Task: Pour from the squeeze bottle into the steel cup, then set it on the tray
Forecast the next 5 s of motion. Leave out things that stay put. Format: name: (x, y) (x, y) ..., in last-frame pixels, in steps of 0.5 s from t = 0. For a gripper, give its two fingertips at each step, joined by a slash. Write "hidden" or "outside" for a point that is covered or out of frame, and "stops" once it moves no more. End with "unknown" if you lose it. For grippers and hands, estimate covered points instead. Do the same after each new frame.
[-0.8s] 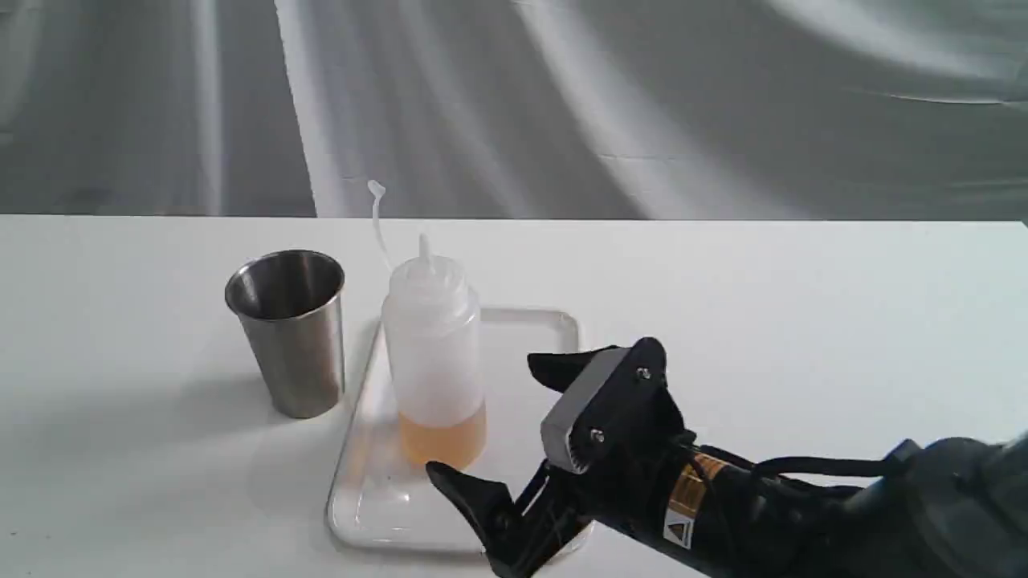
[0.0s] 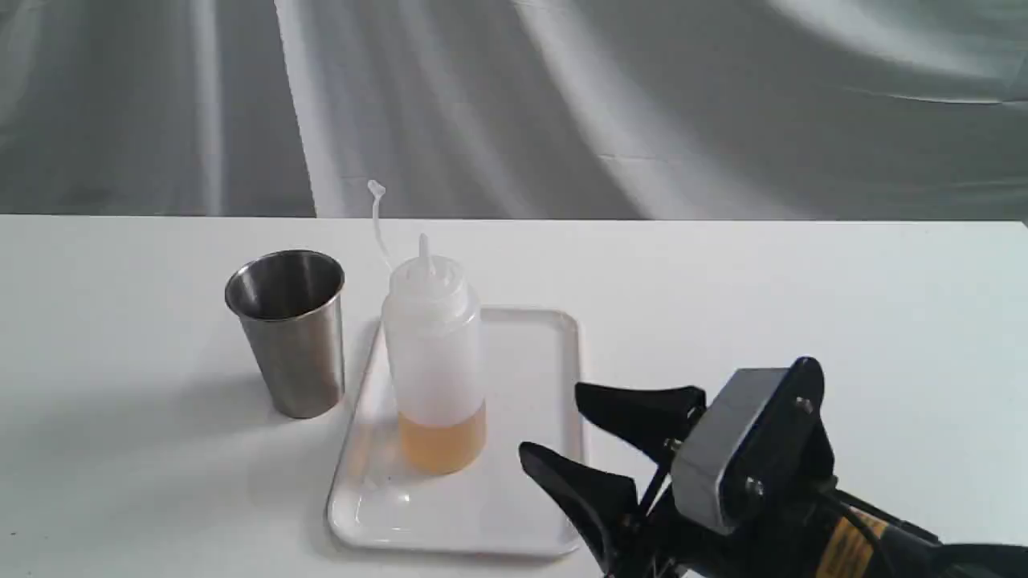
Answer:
robot's right gripper: (526, 455)/(584, 392) (482, 509)/(482, 509) outside outside (746, 550)/(746, 550) (867, 477)/(867, 477) outside outside outside outside outside

